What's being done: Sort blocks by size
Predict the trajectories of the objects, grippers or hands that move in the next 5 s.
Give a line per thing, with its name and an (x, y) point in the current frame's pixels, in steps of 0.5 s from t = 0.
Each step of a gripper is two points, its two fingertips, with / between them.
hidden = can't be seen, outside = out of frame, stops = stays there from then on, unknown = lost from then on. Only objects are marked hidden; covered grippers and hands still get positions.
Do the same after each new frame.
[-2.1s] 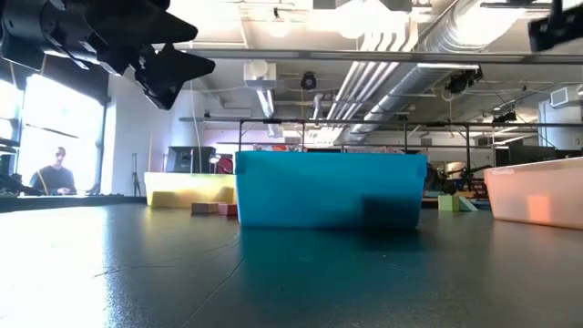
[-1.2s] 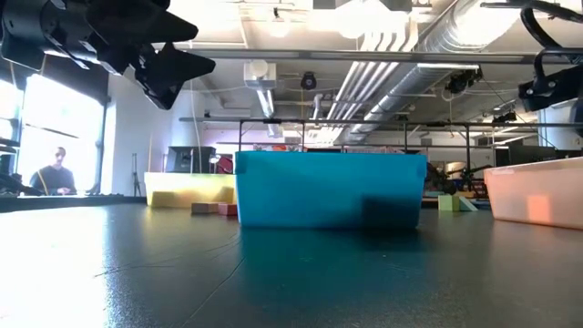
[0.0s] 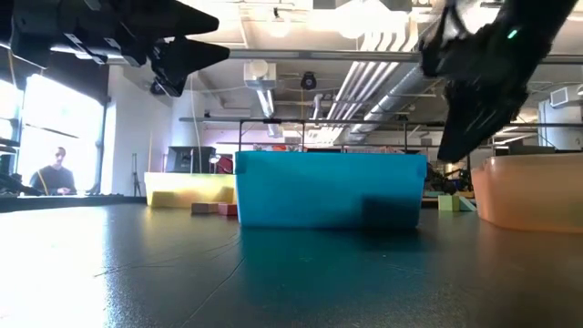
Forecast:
pink plastic bin: (534, 192) (570, 190) (574, 191) (577, 192) (574, 192) (568, 193) (564, 193) stops
left gripper: (219, 24)/(230, 53) (219, 28)/(229, 57) (217, 29)/(228, 59) (215, 31)/(226, 60) (216, 33)/(226, 61) (219, 36)/(227, 63) (234, 56)/(238, 77) (250, 96)/(245, 106) (250, 101)/(245, 107) (251, 94)/(250, 104) (252, 88)/(254, 100)
right gripper: (439, 159)/(450, 162) (516, 190)/(523, 188) outside outside outside outside (452, 87)/(468, 95) (362, 146)/(368, 149) (322, 149)/(331, 155) (324, 171)/(337, 177) (326, 193)/(344, 199)

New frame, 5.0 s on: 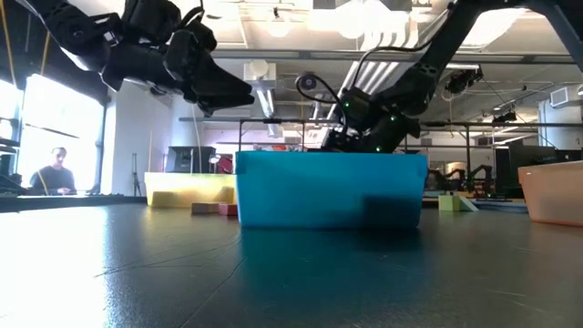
red rectangular block: hidden hidden (311, 88) (304, 151) hidden hidden hidden hidden hidden hidden hidden
left gripper: (252, 88)/(254, 100) (233, 108)/(231, 116) (221, 67)/(224, 79) (208, 39)/(217, 57) (203, 36)/(214, 54) (199, 53)/(209, 70) (201, 70)/(208, 84) (207, 63)/(213, 76) (209, 59)/(215, 71) stops
right gripper: (326, 193)/(344, 199) (358, 183)/(371, 186) (301, 84)/(317, 91) (285, 151)/(304, 155) (273, 171)/(290, 174) (310, 124)/(319, 126) (414, 124)/(439, 126) (443, 151)/(469, 150) (440, 170)/(464, 169) (435, 186)/(457, 185) (434, 197)/(454, 196)

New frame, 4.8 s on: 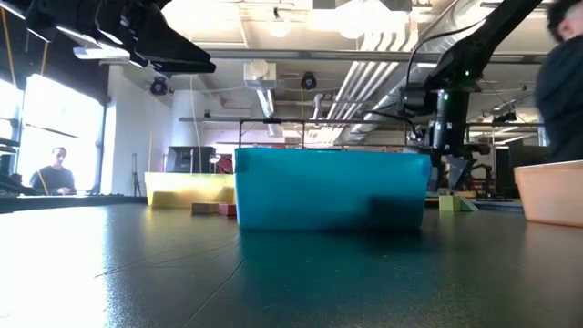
left gripper: (210, 57)/(216, 68) (210, 57)/(216, 68) (210, 58)/(216, 69) (210, 59)/(215, 70) (209, 61)/(214, 72) (209, 60)/(214, 71) (210, 58)/(216, 69) (215, 28)/(222, 42) (218, 4)/(227, 11) (220, 9)/(227, 18) (218, 28)/(224, 39)
right gripper: (432, 195)/(453, 194) (437, 201)/(456, 199) (442, 207)/(457, 204) (445, 205)/(456, 200) outside outside outside (511, 65)/(536, 85) (428, 105)/(455, 117) (391, 136)/(420, 146) (383, 158)/(414, 166)

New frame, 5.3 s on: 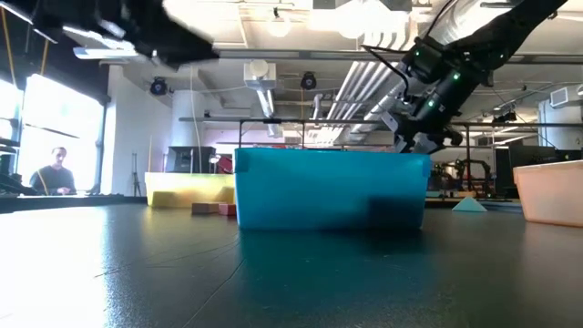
red rectangular block: (232, 210) (232, 210) (232, 210) (232, 176) (232, 143) hidden hidden hidden hidden hidden hidden
teal triangular block: (469, 205) (469, 205) (469, 205) (469, 205) (469, 205) (469, 205) (469, 205) (469, 205) (467, 205) (454, 206) (442, 206)
left gripper: (213, 46)/(220, 56) (185, 164)/(187, 161) (231, 181)/(233, 178) (229, 161)/(228, 158) (227, 142)/(222, 139) (263, 124)/(244, 120) (292, 102)/(265, 95) (259, 75)/(258, 64) (247, 97)/(249, 89) (245, 100)/(248, 91) (243, 102)/(246, 94)
right gripper: (392, 168)/(421, 173) (349, 131)/(365, 141) (337, 37)/(349, 62) (340, 22)/(353, 50) (342, 8)/(357, 39) (360, 32)/(377, 59) (387, 81)/(406, 99) (432, 174)/(453, 173) (453, 200)/(471, 197) (451, 202)/(462, 198) (450, 203)/(454, 200)

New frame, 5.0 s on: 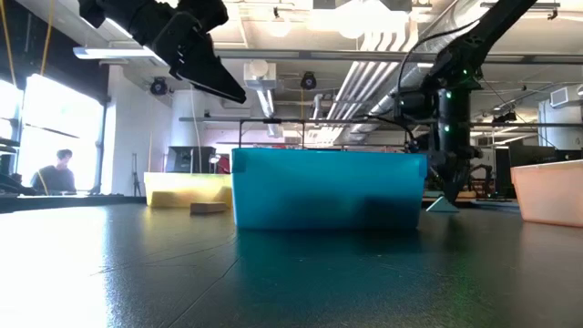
teal triangular block: (442, 206) (441, 206) (439, 206) hidden (328, 54) (306, 36) (306, 28) (306, 20) (238, 64) (194, 149) hidden
left gripper: (243, 102)/(246, 94) (245, 101)/(247, 93) (246, 97)/(248, 89) (249, 82)/(251, 75) (269, 32)/(266, 14) (299, 45)/(293, 25) (303, 27)/(294, 27) (307, 9)/(295, 29) (246, 60)/(242, 55) (205, 145)/(198, 143) (208, 165)/(199, 163)
right gripper: (450, 203)/(454, 200) (443, 200)/(449, 200) (430, 204)/(434, 199) (393, 167)/(400, 166) (320, 66)/(326, 76) (296, 52)/(302, 66) (294, 42)/(300, 60) (292, 33)/(298, 54) (303, 86)/(322, 102) stops

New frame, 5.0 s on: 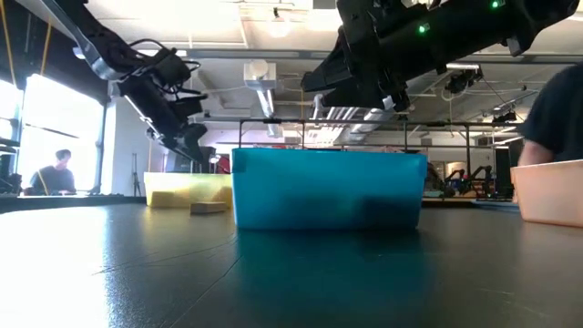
brown wooden block: (208, 208) (208, 208) (208, 208) (208, 208) (208, 208) (208, 208) (214, 208) (219, 206) (234, 180) (286, 122) hidden
left gripper: (208, 165)/(199, 163) (210, 163)/(202, 161) (216, 153)/(214, 150) (201, 147)/(204, 143) (183, 163)/(179, 162) (189, 194)/(170, 198) (221, 204)/(201, 204) (221, 210)/(210, 208) (232, 182)/(223, 180) (283, 122)/(271, 121) (329, 153)/(316, 152)
right gripper: (302, 85)/(321, 101) (302, 86)/(321, 102) (304, 89)/(321, 105) (302, 91)/(317, 105) (285, 73)/(296, 88) (256, 41)/(264, 58) (259, 53)/(266, 68) (277, 60)/(283, 73) (333, 64)/(340, 74) (422, 98)/(428, 103) (479, 111)/(487, 117)

